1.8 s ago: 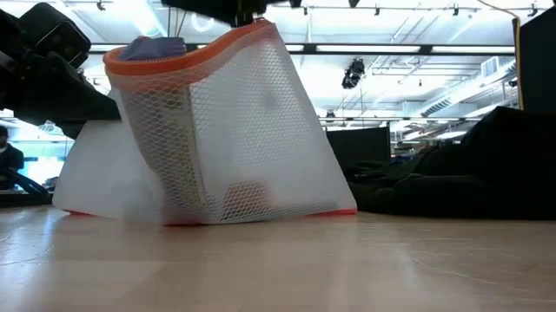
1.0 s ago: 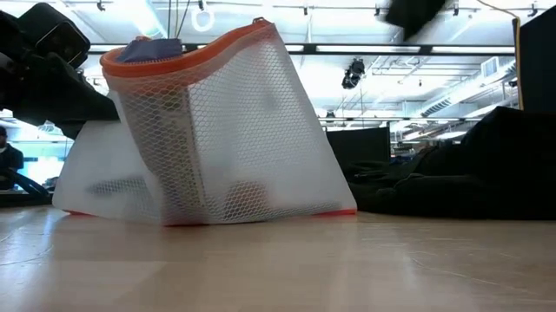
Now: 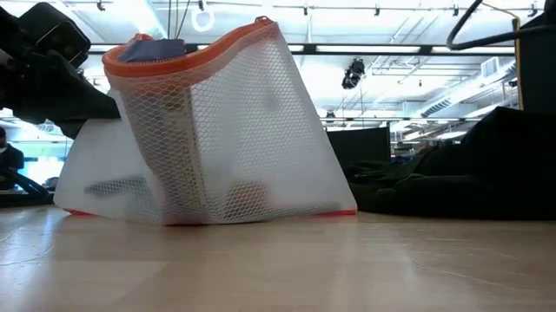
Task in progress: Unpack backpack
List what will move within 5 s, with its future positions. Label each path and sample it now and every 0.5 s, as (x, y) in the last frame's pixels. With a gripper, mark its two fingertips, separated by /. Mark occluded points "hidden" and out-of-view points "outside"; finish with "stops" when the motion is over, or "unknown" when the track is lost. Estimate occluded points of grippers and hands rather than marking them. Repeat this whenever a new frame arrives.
white mesh pouch with orange zipper: (208, 139) (208, 139) (208, 139) (209, 138) (209, 138) (209, 138) (208, 138) (206, 138) (204, 138) (202, 139) (192, 132)
pink plush toy: hidden (543, 180) hidden hidden (202, 42) (213, 100) (226, 149) (236, 170) (236, 172) (237, 173) (243, 172)
long purple box: (165, 128) (166, 128) (164, 128) (166, 130) (167, 131) (164, 131) (164, 131) (165, 132) (164, 136) (168, 138) (186, 141)
small square beige box: (143, 199) (143, 199) (143, 199) (143, 199) (143, 199) (143, 199) (143, 199) (143, 199) hidden hidden (161, 191)
robot's right gripper: outside outside outside outside outside/(193, 4) outside outside/(226, 3) (308, 22)/(292, 51) (265, 77)/(259, 90) (241, 51)/(238, 63) (245, 71)/(245, 72)

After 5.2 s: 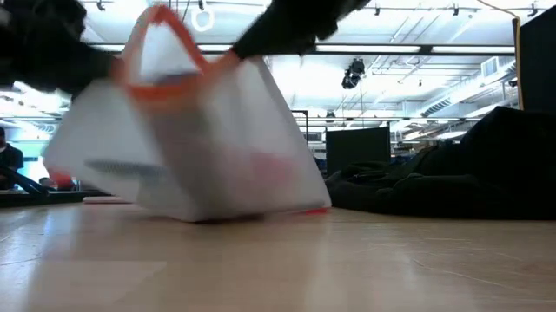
white mesh pouch with orange zipper: (186, 127) (195, 73) (230, 62) (224, 87) (229, 101) (200, 121) (223, 124) (223, 120) stops
pink plush toy: (247, 172) (233, 79) (246, 60) (228, 102) (224, 81) (217, 137) (240, 155) (236, 154) (233, 154) (232, 154) (227, 154)
long purple box: (196, 143) (195, 26) (212, 18) (178, 57) (178, 33) (176, 87) (221, 112) (214, 110) (210, 108) (209, 108) (199, 108)
dark gray pen: (135, 170) (128, 77) (178, 84) (163, 135) (124, 139) (109, 156) (128, 180) (124, 184) stops
black pen: hidden (297, 121) (324, 99) (317, 138) (334, 126) (300, 177) (329, 178) (328, 171) stops
round brown item: hidden (255, 136) (284, 114) (271, 153) (276, 145) (255, 185) (290, 191) (289, 189) (288, 189) (287, 190) (283, 192)
small square beige box: (161, 191) (167, 114) (216, 103) (203, 151) (198, 139) (175, 173) hidden hidden hidden hidden hidden
robot's left gripper: (135, 67)/(135, 67) outside (113, 30)/(113, 30) (106, 74)/(106, 74) (106, 62)/(106, 62) (108, 58)/(108, 58) (105, 12)/outside outside (262, 8)/(260, 2) (288, 21)/(285, 13) (285, 34)/(281, 30)
robot's right gripper: (235, 55)/(235, 55) outside outside outside outside (312, 53)/(312, 53) (305, 47)/(305, 47) (291, 27)/(291, 27) (289, 21)/(289, 21) (286, 15)/(286, 15) (287, 13)/(287, 13)

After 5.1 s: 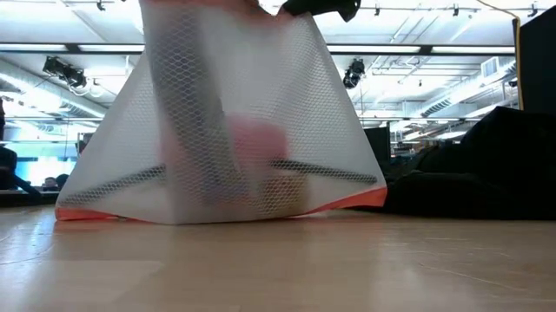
white mesh pouch with orange zipper: (222, 117) (222, 118) (221, 118) (220, 119) (219, 119) (213, 119) stops
long purple box: (196, 108) (196, 119) (195, 130) (194, 139) (193, 139) (195, 139) (193, 139) (191, 139) (191, 141) stops
dark gray pen: (122, 185) (121, 186) (120, 186) (120, 187) (117, 186) (110, 186) stops
black pen: (324, 172) (324, 174) (325, 177) (325, 179) (324, 179) (319, 179) (318, 179) (316, 178) (316, 179) (318, 182) (320, 182)
robot's left gripper: (285, 30)/(282, 28) outside (289, 28)/(289, 27) (291, 36)/(290, 36) (260, 63)/(259, 63) (250, 58)/(246, 54) (266, 47)/(252, 32) (265, 19)/outside (271, 38)/(260, 23) (267, 21)/(257, 10) (267, 81)/(258, 78)
robot's right gripper: (286, 13)/(286, 13) (291, 35)/(291, 35) (288, 18)/(288, 18) (287, 17)/(287, 17) (287, 18)/(287, 18) (287, 17)/(287, 17) (287, 17)/(287, 17) (287, 18)/(287, 18) (284, 14)/(284, 14) (291, 8)/(291, 8) (290, 7)/(290, 8)

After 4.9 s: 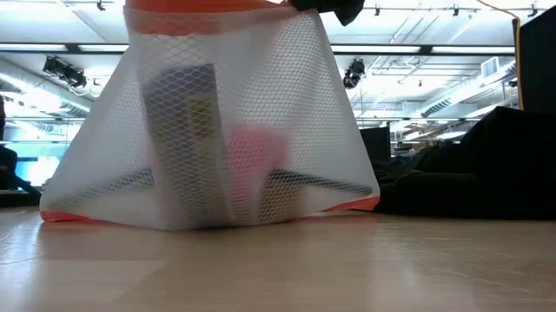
white mesh pouch with orange zipper: (213, 117) (208, 119) (207, 118) (217, 120) (218, 124) (219, 128) stops
pink plush toy: (226, 165) (222, 163) (223, 162) (232, 163) (235, 170) (238, 177) (240, 181) stops
long purple box: (189, 144) (189, 142) (182, 146) (170, 158) (175, 167) (180, 177) (179, 184) (174, 190) (170, 196) (162, 194) (165, 188)
dark gray pen: (109, 188) (104, 188) (106, 188) (126, 189) (126, 192) (126, 194) hidden hidden hidden hidden hidden
black pen: (321, 182) (318, 180) (318, 177) (326, 179) (321, 190) (316, 201) hidden hidden hidden hidden hidden
robot's left gripper: (269, 71)/(262, 69) (262, 65)/(246, 52) (289, 76)/(277, 66) (288, 87)/(287, 87) (279, 90)/(279, 90) (276, 85)/(276, 85) (268, 54)/(268, 54) (268, 53)/(268, 53) (262, 59)/(262, 59) (263, 58)/(263, 58) (272, 58)/(271, 57)
robot's right gripper: (291, 7)/(290, 8) (288, 14)/(288, 14) (286, 11)/(286, 11) (286, 11)/(286, 11) (297, 21)/(295, 26) (308, 29)/(304, 38) (326, 37)/(318, 47) (299, 58)/(291, 64) (298, 46)/(291, 51) (297, 40)/(296, 41) (297, 42)/(297, 43)

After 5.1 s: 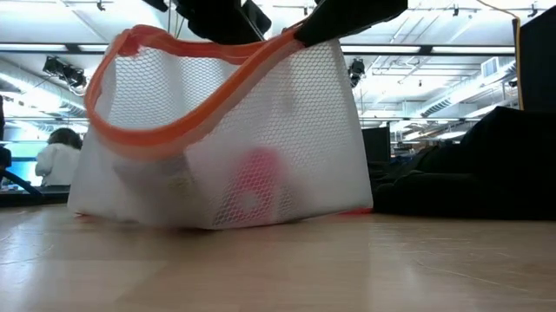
white mesh pouch with orange zipper: (221, 131) (221, 130) (222, 129) (227, 131) (230, 131) (228, 127) (231, 129) (236, 101) (203, 132) (183, 144) (180, 143)
pink plush toy: (242, 185) (241, 181) (235, 182) (237, 185) (235, 187) (224, 184) (215, 182) (199, 114) (176, 131) (164, 143) (163, 142)
long purple box: (165, 187) (159, 175) (147, 175) (152, 182) (155, 184) (151, 168) (151, 159) (168, 96) (165, 99) (156, 104) (154, 103)
dark gray pen: hidden hidden hidden hidden hidden hidden hidden (134, 149) (92, 150) (72, 153) (70, 153)
black pen: hidden hidden (331, 207) (332, 208) hidden (328, 203) (325, 199) (330, 149) (306, 168) (288, 180) (288, 181)
round brown item: (285, 201) (286, 199) (284, 200) (286, 200) (284, 200) (280, 198) (276, 196) (273, 157) (250, 174) (235, 184) (235, 184)
small square beige box: hidden hidden hidden hidden hidden hidden hidden (215, 158) (175, 166) (156, 172) (156, 173)
robot's left gripper: (273, 61)/(271, 59) (290, 91)/(280, 86) (286, 97)/(281, 95) (276, 92)/(276, 92) (265, 93)/(265, 93) (230, 62)/(230, 62) (141, 46)/(141, 46) (44, 27)/(44, 27) (18, 15)/(18, 15) (20, 3)/(20, 3) outside
robot's right gripper: (295, 44)/(295, 45) (280, 44)/(280, 44) (273, 34)/(273, 34) (289, 50)/(287, 53) (299, 54)/(298, 55) (290, 48)/(290, 48) (290, 52)/(290, 52) (332, 2)/(332, 2) (393, 29)/(393, 29) (399, 35)/(399, 35) outside

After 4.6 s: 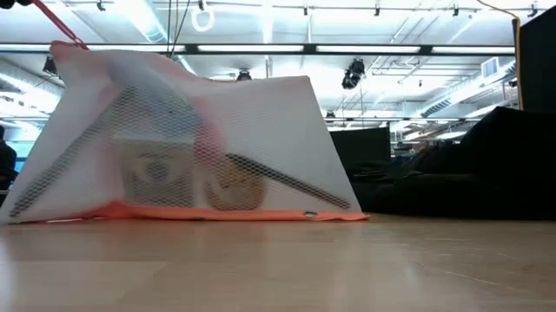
white mesh pouch with orange zipper: (181, 144) (179, 143) (176, 141) (175, 138) (180, 138) (174, 136) (161, 119) (170, 108) (187, 138) (197, 160) (202, 163)
pink plush toy: (163, 142) (163, 142) (158, 139) (156, 137) (164, 135) (162, 130) (142, 109) (144, 116) (152, 160) (157, 188) (161, 192)
long purple box: (155, 103) (154, 102) (156, 100) (159, 101) (168, 102) (171, 97) (163, 76) (172, 92) (156, 159) (139, 196) (139, 198)
dark gray pen: (70, 153) (70, 153) (69, 154) (73, 155) (83, 156) (77, 154) (92, 149) (126, 161) (126, 184) (117, 201) (117, 206)
black pen: (288, 180) (288, 181) (286, 182) (285, 183) (288, 184) (286, 184) (277, 162) hidden hidden hidden hidden
round brown item: (235, 184) (235, 184) (237, 185) (242, 186) (250, 187) (252, 189) (242, 168) hidden hidden hidden hidden
small square beige box: (156, 172) (156, 173) (157, 175) (162, 177) (170, 178) (169, 177) (180, 162) hidden hidden hidden hidden
robot's left gripper: (22, 0)/(22, 0) outside outside outside outside outside outside (44, 16)/(44, 16) outside outside outside
robot's right gripper: outside outside (200, 92)/(206, 97) (228, 98)/(229, 103) (251, 100)/(248, 103) (315, 119)/(315, 119) (305, 94)/(305, 94) (240, 18)/(240, 18) (303, 112)/(303, 112) (407, 60)/(372, 71) (419, 91)/(417, 83)

